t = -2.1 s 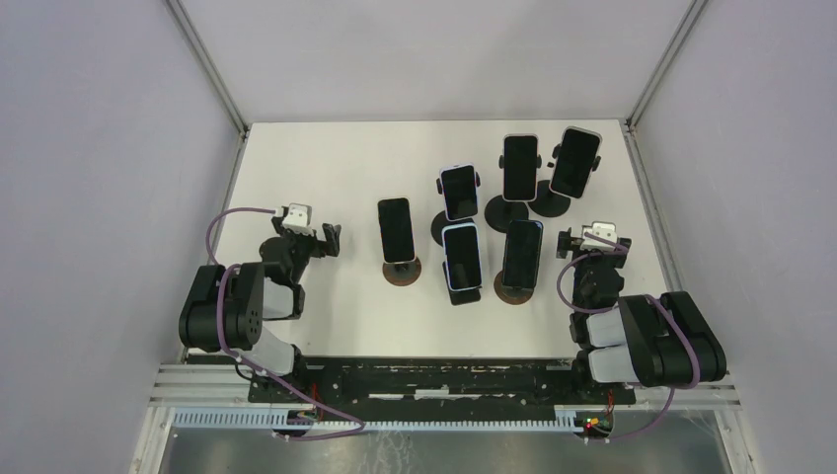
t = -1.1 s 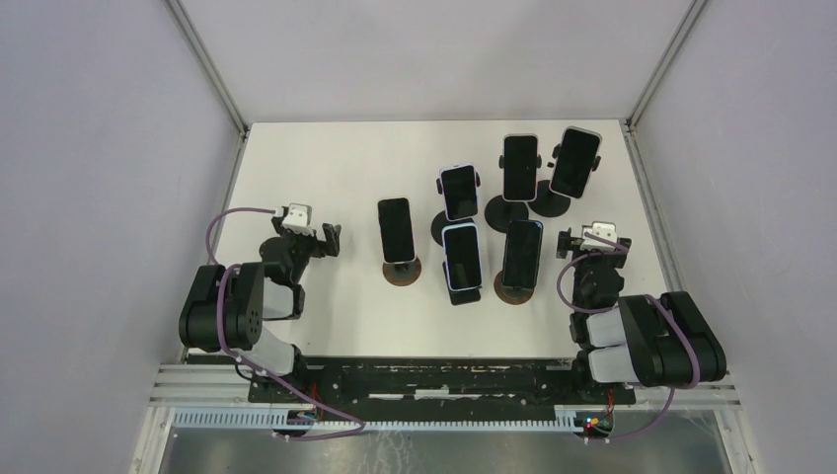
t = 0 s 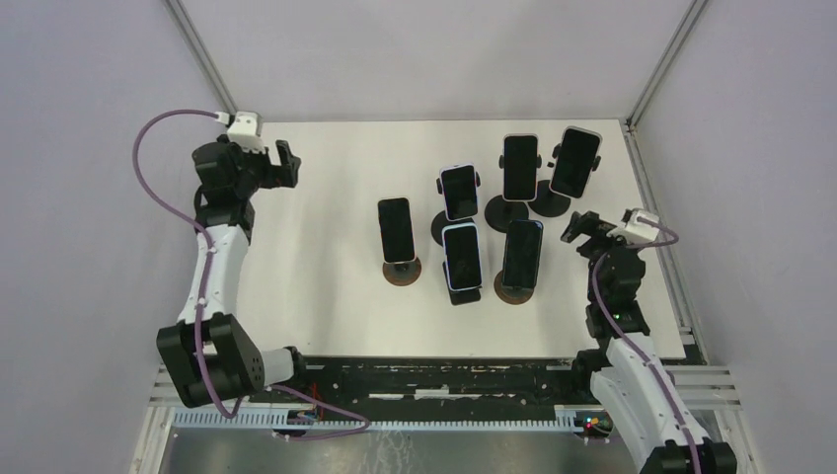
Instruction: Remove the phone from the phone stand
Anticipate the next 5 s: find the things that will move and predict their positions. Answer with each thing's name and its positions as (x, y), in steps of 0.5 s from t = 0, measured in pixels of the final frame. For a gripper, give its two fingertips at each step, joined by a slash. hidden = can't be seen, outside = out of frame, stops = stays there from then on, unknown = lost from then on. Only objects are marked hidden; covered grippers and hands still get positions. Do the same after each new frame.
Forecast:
phone in cream case: (396, 229) (396, 229) (396, 229) (397, 230) (399, 233) (397, 239) (387, 243) (383, 241) (383, 228) (370, 213) (361, 212)
phone stand with round wooden base: (400, 253) (400, 253) (400, 253) (400, 253) (400, 255) (394, 259) (388, 265) (386, 263) (384, 251) (368, 236) (358, 231)
robot's left gripper: (261, 155)/(298, 159) (312, 200)/(340, 208) (373, 240)/(388, 252) (386, 246)/(396, 254) (394, 248)/(395, 249) (387, 253)/(388, 255) (381, 255)/(380, 258) (375, 256)/(374, 262) (338, 230)/(347, 242) (346, 246)/(350, 252) (349, 249)/(350, 249)
robot's right gripper: (575, 213)/(612, 226) (532, 207)/(569, 209) (481, 221)/(512, 209) (454, 234)/(478, 217) (446, 237)/(465, 221) (429, 246)/(445, 231) (399, 254)/(410, 238) (383, 252)/(384, 250) (384, 239)/(386, 237) (364, 220)/(365, 218) (355, 223)/(356, 219)

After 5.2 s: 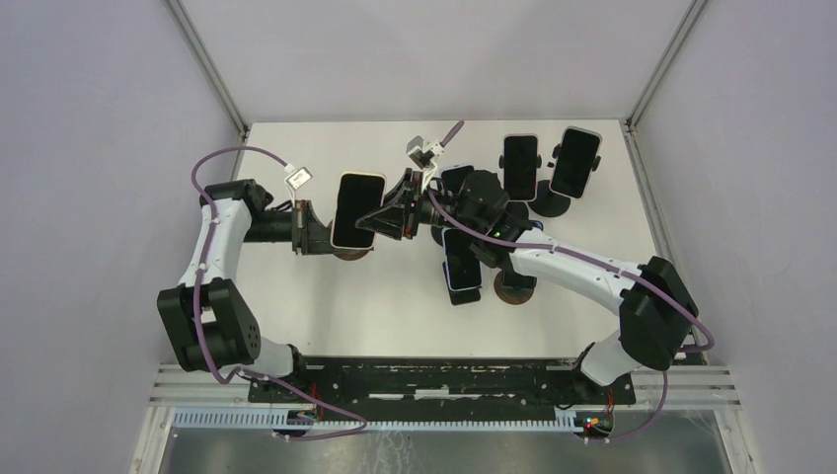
phone in cream case: (357, 211) (362, 220) (361, 220) (365, 231) (361, 273) (354, 306) (359, 307) stops
phone stand with round wooden base: (353, 229) (354, 234) (354, 234) (331, 216) (311, 201) (309, 203) (314, 213) (322, 220) (335, 227) (339, 234) (333, 235)
robot's left gripper: (349, 248)/(349, 249) (350, 255)/(350, 255) (351, 254)/(351, 254) (333, 241)/(333, 241) (308, 222)/(308, 222) (304, 223)/(304, 223) (310, 235)/(310, 235) (319, 241)/(319, 241) (331, 246)/(331, 246) (286, 229)/(298, 228) (286, 251)/(300, 250)
robot's right gripper: (356, 222)/(358, 215) (355, 209)/(360, 197) (365, 192)/(367, 190) (371, 157)/(372, 154) (353, 255)/(355, 254) (347, 285)/(350, 284) (349, 272)/(366, 265) (350, 222)/(372, 209) (341, 210)/(343, 207) (332, 213)/(332, 213) (324, 219)/(324, 219)

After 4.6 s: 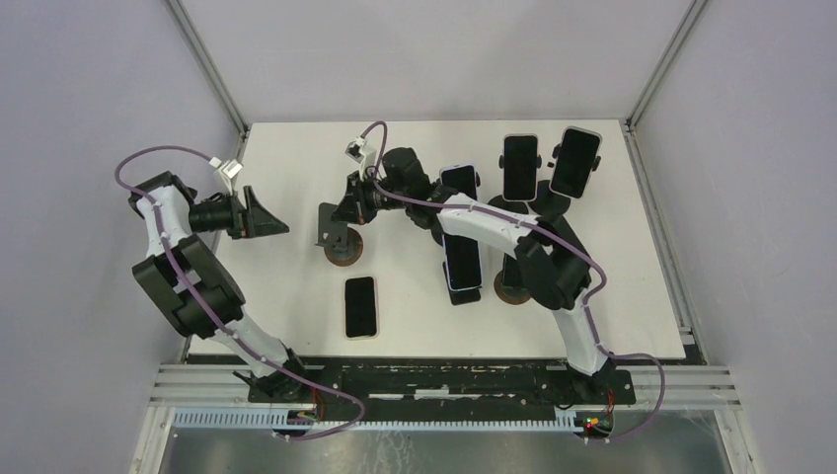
phone in light blue case: (462, 257) (462, 257) (462, 257) (462, 257) (461, 257) (460, 257) (454, 257) (441, 257) (413, 252) (380, 233) (382, 235)
black folding phone stand: (463, 276) (463, 276) (463, 276) (463, 276) (463, 276) (463, 276) (460, 277) (452, 279) (424, 273) (390, 254) (390, 255)
robot's left gripper: (276, 230)/(290, 228) (290, 255)/(304, 255) (302, 257)/(316, 261) (305, 252)/(319, 261) (325, 249)/(339, 263) (330, 250)/(343, 264) (334, 252)/(347, 267) (336, 253)/(349, 269) (336, 249)/(348, 263) (328, 243)/(342, 257) (327, 243)/(342, 257)
robot's right gripper: (331, 217)/(331, 217) (322, 217)/(322, 217) (320, 217)/(339, 204) (357, 222)/(378, 197) (446, 266)/(472, 248) (454, 267)/(483, 251) (451, 265)/(461, 258) (442, 265)/(446, 263) (419, 267)/(422, 264) (379, 233)/(382, 231) (387, 242)/(390, 240)

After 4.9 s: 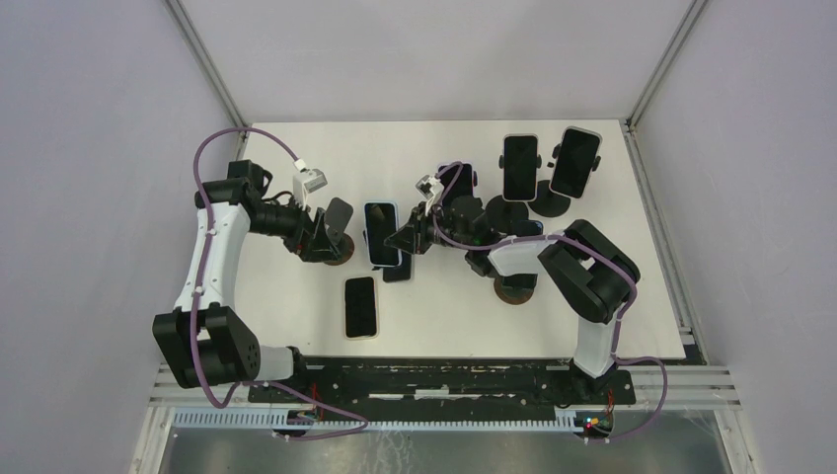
phone in light blue case: (382, 234) (381, 238) (397, 240) (394, 240) (389, 240) (388, 236) (418, 270) (429, 300) stops
robot's left gripper: (327, 243)/(342, 257) (326, 242)/(342, 257) (329, 248)/(344, 263) (330, 254)/(344, 269) stops
robot's right gripper: (386, 240)/(389, 238) (392, 249)/(400, 243) (401, 251)/(417, 239) (387, 221)/(408, 208) (385, 216)/(389, 213) (381, 215)/(383, 213) (413, 227)/(415, 225) (428, 282)/(430, 282) (417, 275)/(430, 272) (403, 252)/(431, 243) (389, 256)/(406, 246)

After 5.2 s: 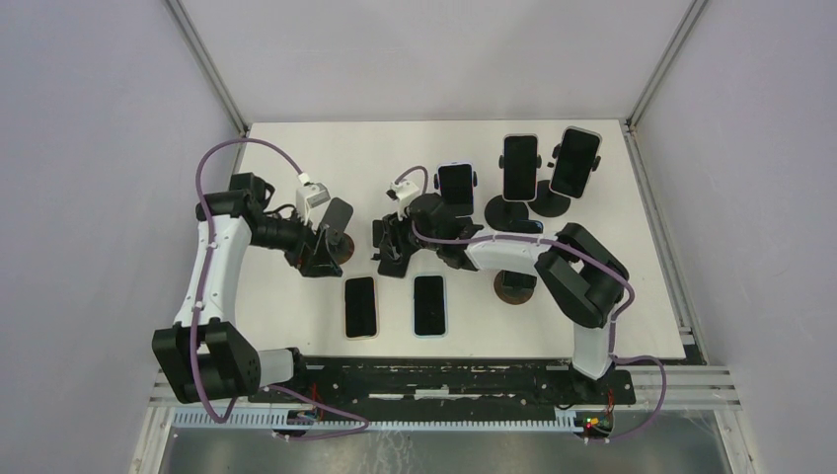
black folding phone stand: (391, 247) (391, 238) (390, 231) stops
phone in lavender case: (455, 190) (455, 190) (455, 190) (455, 190) (447, 190) (441, 187) (427, 183) (395, 201) (394, 207) (394, 214) (374, 217)
black clamp phone stand with round base: (452, 212) (452, 212) (452, 212) (452, 212) (449, 211) (443, 209) (424, 208) (388, 233) (389, 240) (385, 249) (363, 253)
robot's left gripper: (328, 256)/(342, 272) (327, 253)/(341, 269) (326, 248)/(341, 266) (326, 250)/(341, 269) (334, 251)/(347, 271) (355, 237)/(367, 259) (366, 210)/(376, 240) (374, 219)/(381, 252) (375, 224)/(378, 261) (363, 215)/(368, 252) (375, 219)/(375, 254)
robot's right gripper: (383, 244)/(395, 236) (370, 227)/(390, 213) (382, 164)/(410, 141) (438, 181)/(465, 160) (446, 174)/(448, 172) (444, 171)/(447, 169) (441, 164)/(443, 162) (399, 179)/(400, 177) (394, 183)/(394, 181) (407, 184)/(406, 182) (379, 188)/(378, 186)

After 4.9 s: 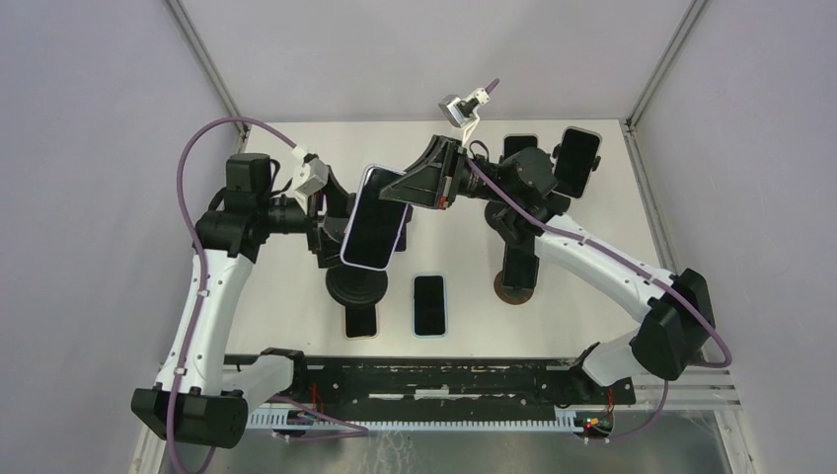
phone in lavender case: (375, 217) (365, 211) (367, 216) (372, 225) (389, 222) (400, 225) (422, 191) (447, 178) (428, 263) (406, 307) (401, 305)
black clamp phone stand with round base: (365, 254) (353, 245) (351, 255) (351, 263) (355, 257) (359, 257) (352, 268) (335, 262) (324, 231) stops
robot's left gripper: (373, 216)/(373, 252) (381, 245)/(380, 252) (377, 258)/(376, 264) (376, 266)/(374, 272) (378, 263)/(377, 270) (381, 265)/(380, 272) (374, 280)/(373, 286) (365, 274)/(364, 280) (353, 230)/(355, 236) stops
robot's right gripper: (381, 189)/(380, 188) (370, 184)/(369, 183) (370, 192)/(369, 190) (372, 203)/(371, 201) (390, 191)/(389, 189) (404, 194)/(403, 193) (434, 164)/(433, 162) (470, 131)/(470, 129) (418, 266)/(419, 265) (397, 290)/(399, 289) (384, 286)/(398, 278)

